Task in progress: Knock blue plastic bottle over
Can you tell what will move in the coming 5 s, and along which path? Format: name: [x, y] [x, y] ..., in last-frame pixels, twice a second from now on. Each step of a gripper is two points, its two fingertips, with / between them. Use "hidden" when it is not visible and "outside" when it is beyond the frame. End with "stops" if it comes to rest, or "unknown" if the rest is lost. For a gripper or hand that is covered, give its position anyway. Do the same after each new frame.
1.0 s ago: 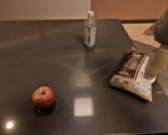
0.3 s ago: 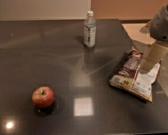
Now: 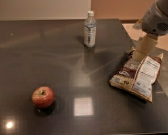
clear plastic bottle with blue and white label: [90, 31] [90, 31] [90, 31] [90, 31] [90, 31] [90, 31] [90, 31] [92, 29] [95, 30] [95, 34] [96, 39]
robot gripper with tan fingers: [134, 63]/[133, 27] [121, 52]/[125, 23] [109, 44]/[117, 20] [101, 40]/[110, 19] [93, 37]/[103, 18] [90, 35]/[97, 21] [87, 32]/[92, 25] [89, 32]/[93, 25] [91, 32]/[94, 26] [93, 37]/[95, 30] [94, 42]/[95, 35]

